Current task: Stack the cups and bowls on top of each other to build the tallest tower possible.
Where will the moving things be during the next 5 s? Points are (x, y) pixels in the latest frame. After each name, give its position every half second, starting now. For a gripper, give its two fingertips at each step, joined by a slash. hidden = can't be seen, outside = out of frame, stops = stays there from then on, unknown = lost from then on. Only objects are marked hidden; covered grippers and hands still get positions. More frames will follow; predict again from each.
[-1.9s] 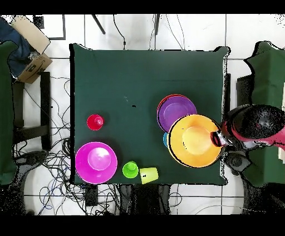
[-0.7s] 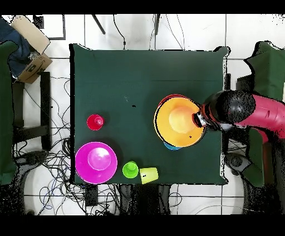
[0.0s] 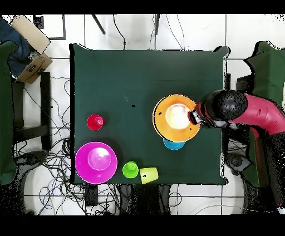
gripper: (193, 116)/(198, 114) (192, 112)/(200, 108) (199, 106)/(208, 102) (209, 105)/(219, 101) (211, 98)/(222, 93) (200, 100)/(212, 95) (176, 107)/(187, 102) (168, 114)/(179, 111) (185, 121)/(196, 119) (211, 127)/(221, 126) (218, 122)/(227, 121)

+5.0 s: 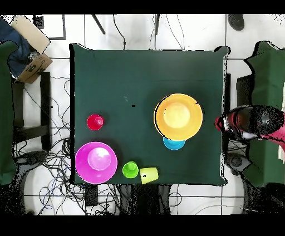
gripper: (218, 122)/(227, 121) (210, 117)/(217, 115) (199, 115)/(207, 113) (201, 112)/(209, 110) (203, 109)/(210, 106) (202, 105)/(210, 103) (195, 102)/(203, 100) (192, 102)/(200, 99) (192, 102)/(199, 99) (191, 104)/(198, 101) (190, 105)/(198, 103)

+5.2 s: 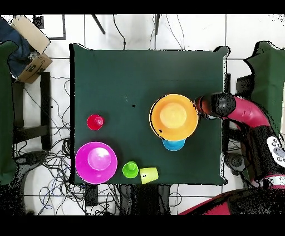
orange bowl: (174, 118) (174, 118) (173, 118) (170, 119) (167, 120) (169, 120) (172, 118) stops
gripper: (190, 105)/(198, 103) (190, 105)/(197, 103) (189, 106)/(197, 103) (188, 106)/(195, 103) (185, 105)/(192, 102) (191, 108)/(199, 105) (229, 125)/(237, 122) (236, 123)/(244, 119) (227, 113)/(235, 109) (218, 112)/(226, 108) (203, 116)/(210, 113)

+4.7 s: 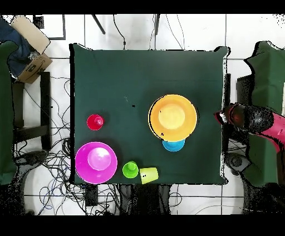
gripper: (216, 112)/(224, 108) (201, 117)/(208, 113) (197, 118)/(204, 114) (197, 118)/(204, 114) (197, 117)/(204, 113) (196, 117)/(203, 113) (196, 117)/(203, 113) (196, 116)/(203, 113) (195, 114)/(202, 110) stops

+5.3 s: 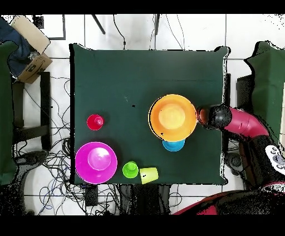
gripper: (193, 114)/(201, 110) (193, 114)/(200, 111) (193, 114)/(200, 111) (192, 113)/(199, 109) (192, 113)/(199, 109) (209, 121)/(217, 118) (229, 131)/(238, 129) (229, 124)/(238, 121) (220, 116)/(229, 112) (204, 109)/(214, 104) (193, 105)/(203, 101)

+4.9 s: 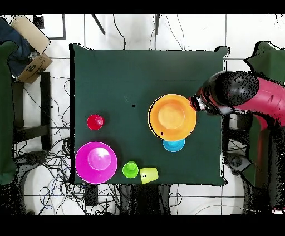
gripper: (195, 104)/(205, 100) (178, 109)/(187, 105) (185, 114)/(195, 110) (211, 115)/(223, 112) (198, 114)/(211, 110) (176, 103)/(188, 99) (166, 103)/(177, 100) (164, 110)/(173, 108) (163, 112)/(173, 110) (164, 113)/(174, 111) (174, 108)/(186, 105)

